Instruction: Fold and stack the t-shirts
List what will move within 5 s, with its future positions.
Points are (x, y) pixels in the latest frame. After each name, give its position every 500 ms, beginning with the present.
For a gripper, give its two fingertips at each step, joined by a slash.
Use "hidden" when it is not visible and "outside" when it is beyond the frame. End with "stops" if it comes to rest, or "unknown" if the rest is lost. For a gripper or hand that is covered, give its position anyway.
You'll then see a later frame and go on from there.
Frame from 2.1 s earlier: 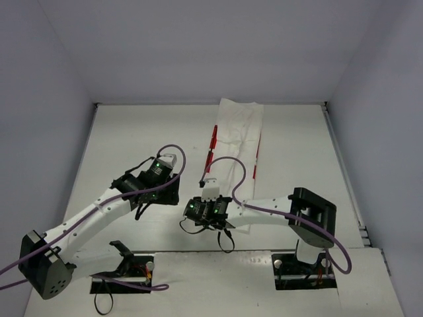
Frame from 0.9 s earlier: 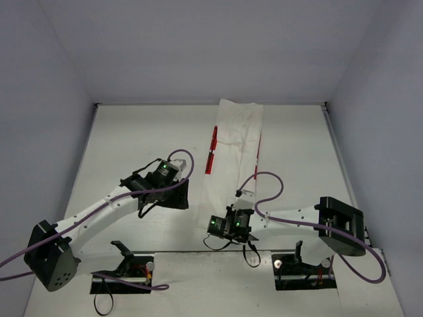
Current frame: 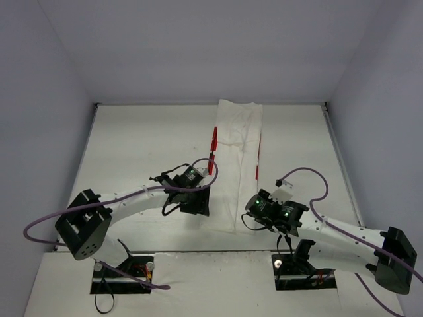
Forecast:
white t-shirt with red Coca-Cola print: (233, 169) (233, 169) (233, 169) (233, 169) (234, 171) (234, 167) (235, 158) (237, 151) (237, 149) (238, 147) (239, 143)
robot's left gripper: (198, 213)/(207, 214) (201, 218)/(209, 218) (200, 223)/(208, 223) (202, 226)/(204, 226) (202, 224)/(202, 224) (201, 222)/(201, 222) (206, 195)/(206, 195) (212, 171)/(212, 171) (218, 163)/(218, 163) (219, 156)/(219, 156) (219, 151)/(219, 151)
robot's right gripper: (253, 209)/(264, 215) (255, 220)/(265, 224) (242, 221)/(252, 224) (239, 227)/(246, 229) (245, 232)/(246, 232) (248, 227)/(249, 227) (250, 206)/(250, 207) (255, 178)/(256, 178) (258, 167)/(259, 167) (258, 163)/(259, 163) (256, 156)/(257, 156)

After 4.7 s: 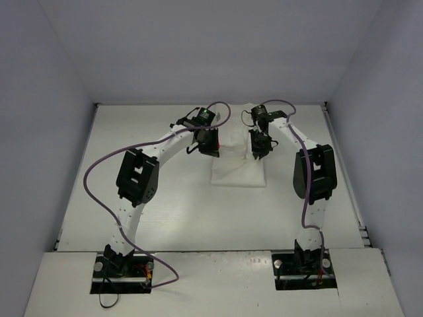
robot's left gripper: (218, 157)/(218, 157) (219, 146)/(221, 146) (210, 136)/(215, 135) (220, 168)/(226, 168) (222, 169)/(227, 169) (221, 168)/(226, 169) (218, 160)/(224, 161) (216, 172)/(222, 173) (211, 170)/(219, 170) (204, 178)/(213, 178) (205, 181)/(214, 180)
robot's right gripper: (257, 159)/(258, 159) (256, 149)/(260, 150) (258, 129)/(260, 129) (245, 158)/(245, 158) (239, 153)/(239, 153) (256, 126)/(260, 126) (258, 133)/(258, 133) (256, 150)/(256, 150) (274, 142)/(278, 143) (265, 172)/(278, 176) (262, 175)/(274, 179)

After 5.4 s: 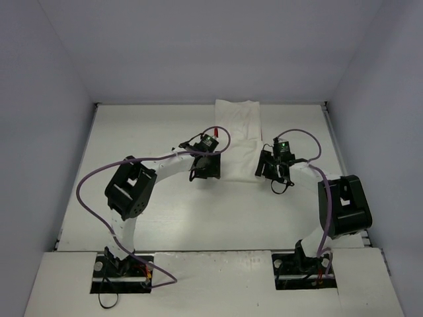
white t-shirt with red Coca-Cola print: (239, 142) (239, 142) (239, 142) (239, 142) (233, 158) (228, 169) (228, 158) (229, 151) (229, 150) (228, 144) (229, 142)
robot's left gripper: (208, 178)/(217, 178) (209, 178)/(217, 178) (214, 177)/(216, 177) (215, 177)/(215, 177) (205, 192)/(205, 192) (196, 203)/(196, 203) (197, 165)/(197, 165) (203, 138)/(203, 138) (207, 129)/(207, 129) (205, 127)/(207, 126) (197, 113)/(205, 112)
robot's right gripper: (257, 175)/(269, 178) (258, 174)/(268, 178) (255, 176)/(266, 179) (258, 179)/(258, 179) (255, 196)/(255, 196) (252, 207)/(252, 207) (251, 178)/(251, 178) (256, 148)/(256, 148) (254, 135)/(254, 135) (251, 130)/(253, 130) (258, 115)/(264, 116)

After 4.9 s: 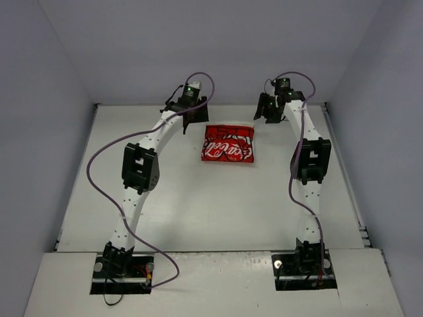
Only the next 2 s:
robot's left gripper: (198, 120)/(206, 119) (213, 129)/(219, 129) (213, 145)/(219, 145) (200, 123)/(210, 123) (127, 106)/(145, 104)
robot's right gripper: (254, 119)/(263, 121) (245, 120)/(245, 120) (240, 128)/(243, 128) (255, 100)/(273, 101) (309, 118)/(336, 125)

